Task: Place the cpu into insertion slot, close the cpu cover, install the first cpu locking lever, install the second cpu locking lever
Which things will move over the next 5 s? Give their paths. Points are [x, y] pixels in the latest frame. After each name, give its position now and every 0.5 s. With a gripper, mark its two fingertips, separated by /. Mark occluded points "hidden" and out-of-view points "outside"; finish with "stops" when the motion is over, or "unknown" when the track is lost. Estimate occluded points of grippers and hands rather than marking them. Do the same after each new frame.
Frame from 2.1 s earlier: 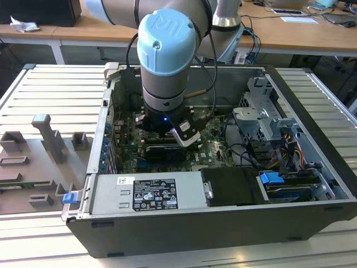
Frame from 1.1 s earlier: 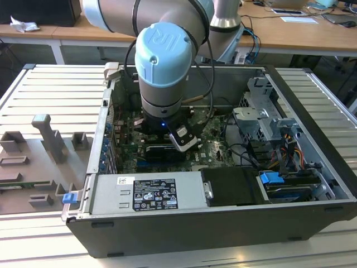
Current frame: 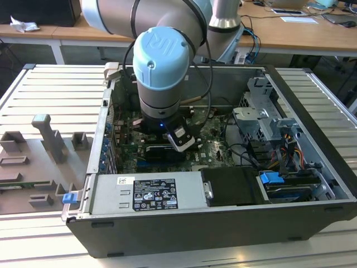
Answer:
gripper: [160, 138]/[160, 138] [159, 138]/[158, 138] [158, 138]/[158, 138] [158, 137]/[158, 137] [158, 137]/[158, 137] [158, 136]/[158, 136] [158, 130]/[158, 130] [159, 123]/[159, 123] [168, 123]/[167, 123] [171, 127]/[171, 127] [169, 130]/[169, 130]

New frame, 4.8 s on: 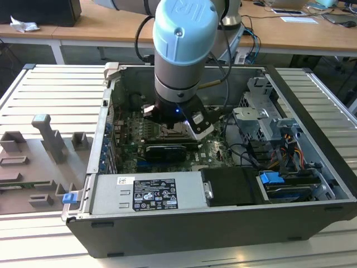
gripper: [171, 129]/[171, 129] [165, 132]/[164, 132] [162, 135]/[162, 135] [162, 137]/[161, 137] [161, 140]/[161, 140] [160, 140]/[160, 140] stops

